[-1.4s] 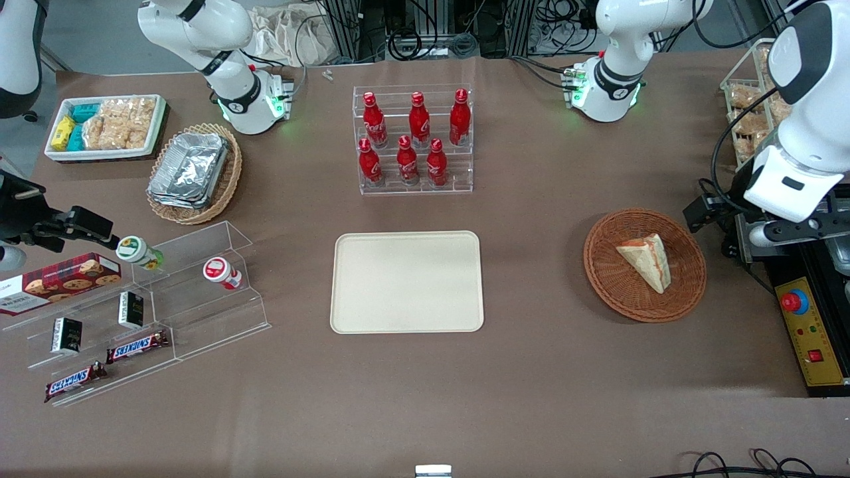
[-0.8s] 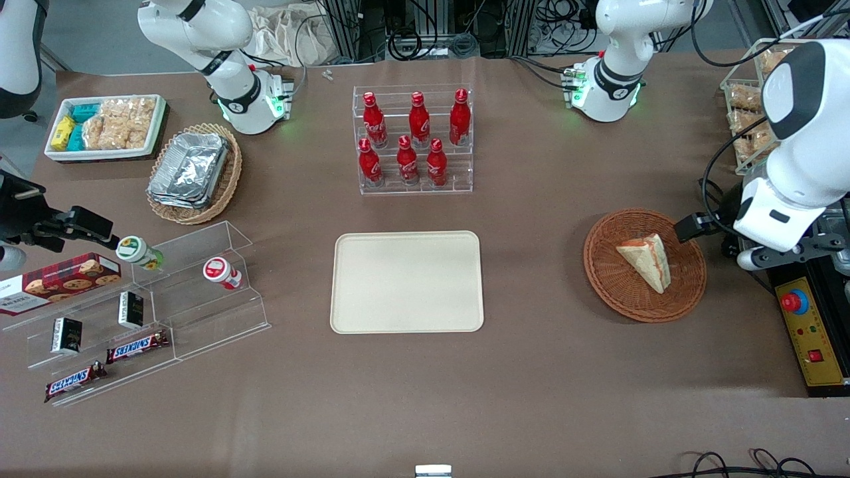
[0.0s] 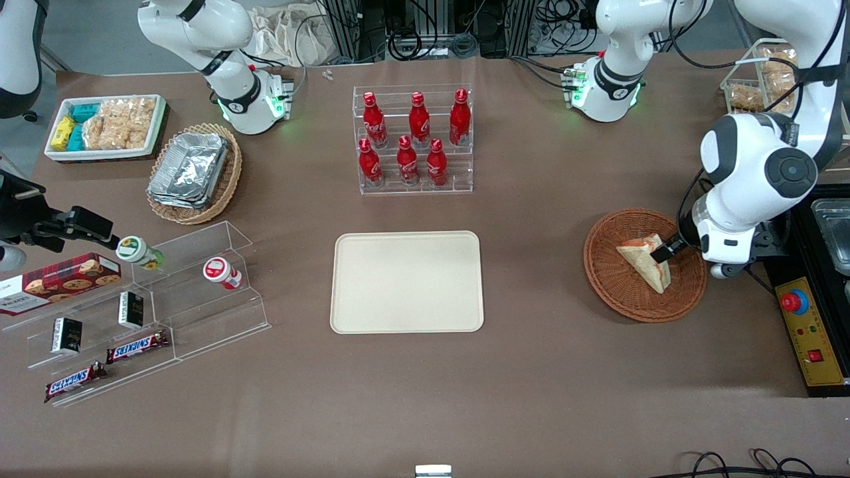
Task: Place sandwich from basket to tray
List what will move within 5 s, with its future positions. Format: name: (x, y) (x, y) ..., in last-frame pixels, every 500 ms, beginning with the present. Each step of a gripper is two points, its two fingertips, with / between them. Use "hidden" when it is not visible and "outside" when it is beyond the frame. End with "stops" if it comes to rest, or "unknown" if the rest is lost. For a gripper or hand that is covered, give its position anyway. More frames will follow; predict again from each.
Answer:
triangular sandwich: (647, 260) (647, 260) (647, 260) (662, 255) (674, 246) (631, 238) (517, 252) hidden hidden hidden hidden
gripper: (656, 257)/(683, 234) (643, 260)/(669, 237) (645, 264)/(665, 243) (649, 265)/(658, 255) (675, 247)/(682, 241) (630, 232)/(639, 228) (512, 245)/(521, 243) (473, 255)/(481, 254) (464, 264)/(471, 264) (455, 272)/(475, 271) (459, 289)/(498, 284)

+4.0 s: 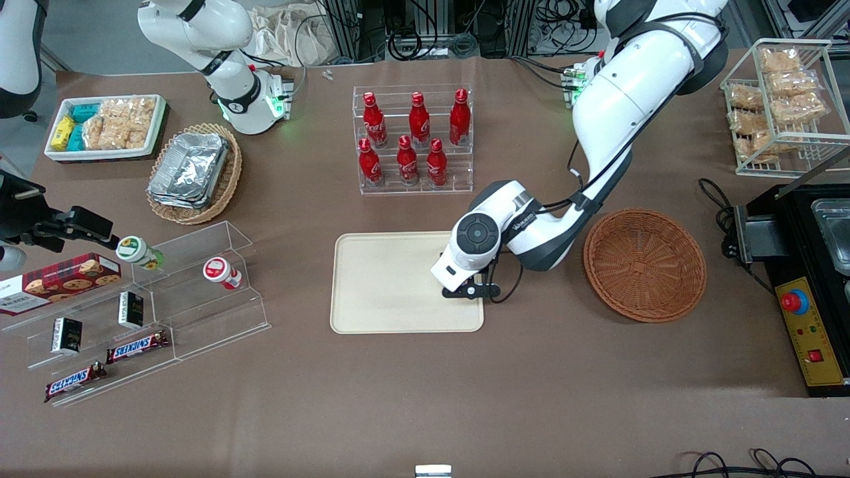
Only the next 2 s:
gripper: (463, 265)/(470, 265) (454, 273)/(476, 272) (464, 291)/(503, 285) (608, 280)/(654, 266) (701, 254)/(752, 247)

